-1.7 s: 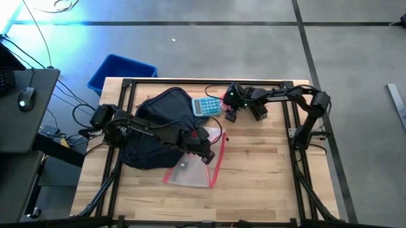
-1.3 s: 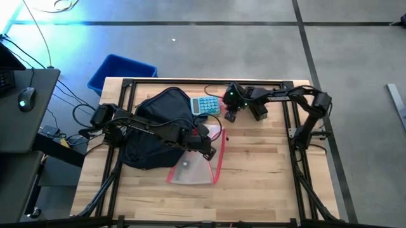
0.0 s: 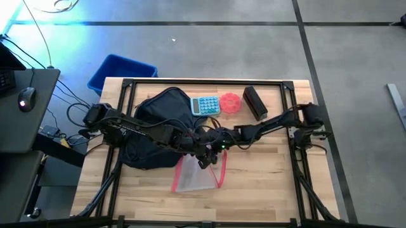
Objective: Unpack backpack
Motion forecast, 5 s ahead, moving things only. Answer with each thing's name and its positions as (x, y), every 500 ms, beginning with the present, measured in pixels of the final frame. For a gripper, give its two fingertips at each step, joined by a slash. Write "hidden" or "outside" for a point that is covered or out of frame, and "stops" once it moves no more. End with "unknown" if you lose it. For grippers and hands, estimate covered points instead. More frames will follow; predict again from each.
translucent pouch with pink zipper: (199, 160) (197, 159) (194, 159) (194, 158) (195, 157) (195, 157) (195, 157) (195, 157) (194, 157) stops
pink flower-shaped case: (230, 103) (230, 103) (230, 103) (230, 103) (230, 103) (230, 103) (230, 114) (228, 147) (210, 161) (201, 157) (199, 156)
robot's left gripper: (208, 151)/(208, 151) (204, 151)/(204, 151) (201, 147)/(201, 147) (201, 143)/(201, 143) (201, 141)/(201, 141) (200, 141)/(200, 141) (198, 139)/(198, 139) (200, 139)/(200, 139) (207, 150)/(207, 150) (199, 153)/(199, 153) (195, 150)/(195, 150)
robot's right gripper: (201, 150)/(201, 150) (197, 154)/(199, 148) (221, 155)/(222, 148) (236, 120)/(239, 114) (231, 116)/(233, 105) (229, 115)/(230, 105) (232, 118)/(233, 113) (237, 157)/(235, 151) (213, 166)/(211, 159) (196, 158)/(196, 148) (197, 161)/(197, 148)

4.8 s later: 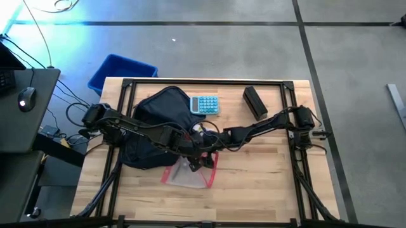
dark blue backpack: (160, 129) (160, 129) (160, 129) (160, 129) (160, 129) (160, 129) (160, 129) (160, 129) (160, 131) (160, 135) (160, 138)
translucent pouch with pink zipper: (192, 157) (192, 154) (193, 154) (193, 153) (193, 155) (191, 157) (209, 148) (217, 146) (214, 150) (210, 155) (207, 159)
pink flower-shaped case: (197, 156) (201, 156) (202, 161) (200, 158) (200, 163) (188, 164) (207, 154) (217, 151) (217, 153) (216, 156) (215, 158)
robot's left gripper: (198, 152)/(198, 152) (196, 147)/(196, 147) (197, 148)/(197, 148) (196, 151)/(196, 151) (196, 151)/(196, 151) (196, 153)/(196, 153) (198, 149)/(198, 149) (199, 145)/(199, 145) (200, 152)/(200, 152) (190, 172)/(190, 172) (188, 171)/(188, 171)
robot's right gripper: (195, 158)/(195, 145) (204, 163)/(203, 151) (211, 177)/(208, 167) (198, 154)/(199, 147) (214, 171)/(213, 164) (200, 166)/(200, 159) (218, 163)/(217, 155) (217, 153)/(216, 146) (225, 160)/(225, 154) (218, 165)/(219, 160) (228, 155)/(230, 150)

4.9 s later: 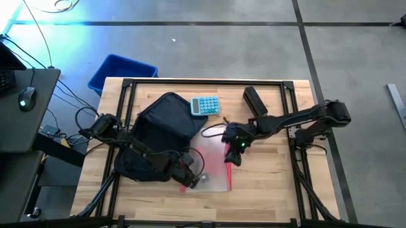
robot's left gripper: (188, 172)/(188, 172) (193, 165)/(193, 165) (192, 142)/(192, 142) (181, 126)/(181, 126) (188, 106)/(188, 106) (187, 101)/(187, 101) (186, 104)/(186, 104) (185, 100)/(185, 100) (188, 104)/(188, 104) stops
robot's right gripper: (224, 161)/(225, 156) (236, 148)/(238, 142) (232, 142)/(234, 137) (231, 137)/(234, 133) (225, 108)/(230, 106) (216, 102)/(220, 100) (212, 103)/(219, 100) (212, 106)/(219, 104) (210, 105)/(217, 103) (206, 109)/(213, 107) (207, 111)/(213, 109)

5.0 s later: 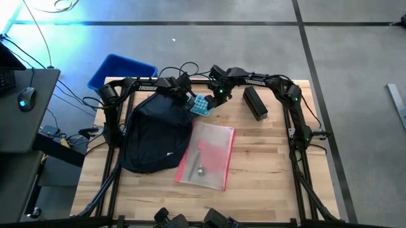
light blue calculator: (199, 104) (204, 107) (204, 106) (205, 105) (206, 105) (206, 104) (204, 104) (204, 104) (221, 109) (246, 141) (241, 145)
robot's left gripper: (186, 104)/(186, 104) (187, 102)/(187, 102) (190, 112)/(190, 112) (190, 107)/(190, 107) (193, 107)/(193, 107) (192, 109)/(192, 109) (193, 111)/(193, 111) (190, 105)/(190, 105) (190, 94)/(190, 94) (192, 103)/(192, 103) (179, 122)/(179, 122)
robot's right gripper: (207, 111)/(213, 109) (214, 112)/(221, 109) (212, 104)/(219, 101) (211, 106)/(218, 103) (211, 107)/(218, 104) (214, 109)/(221, 106) (205, 112)/(211, 110) (208, 113)/(209, 113) (229, 114)/(230, 113) (257, 153)/(259, 152) (241, 155)/(242, 155)

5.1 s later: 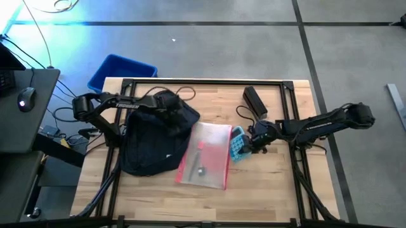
light blue calculator: (239, 144) (227, 141) (215, 139) (209, 143) (206, 144) stops
pink flower-shaped case: (213, 157) (211, 155) (210, 156) (209, 158) (208, 159) (207, 160) (207, 160) (206, 160) stops
robot's left gripper: (176, 127)/(176, 127) (177, 136)/(177, 136) (172, 125)/(172, 125) (180, 138)/(180, 138) (182, 148)/(182, 148) stops
robot's right gripper: (239, 153)/(240, 153) (228, 151)/(229, 151) (219, 148)/(220, 148) (211, 150)/(214, 150) (211, 156)/(215, 154) (209, 154)/(214, 150) (213, 152)/(217, 147) (212, 155)/(214, 152) (215, 151)/(218, 147) (232, 153)/(235, 149) (215, 158)/(218, 155)

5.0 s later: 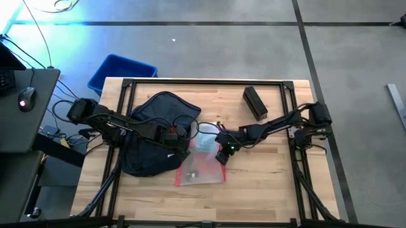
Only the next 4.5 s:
robot's left gripper: (182, 146)/(182, 146) (187, 143)/(187, 143) (188, 143)/(188, 143) (188, 143)/(188, 143) (188, 143)/(188, 143) (189, 140)/(189, 140) (192, 137)/(192, 137) (212, 125)/(212, 125) (222, 121)/(222, 126) (219, 123)/(220, 128)
robot's right gripper: (215, 158)/(218, 155) (236, 147)/(239, 142) (223, 129)/(228, 127) (228, 118)/(232, 115) (224, 128)/(227, 125) (229, 127)/(233, 124) (228, 133)/(230, 130) (228, 146)/(231, 143) (233, 161)/(237, 158) (235, 166)/(239, 163)

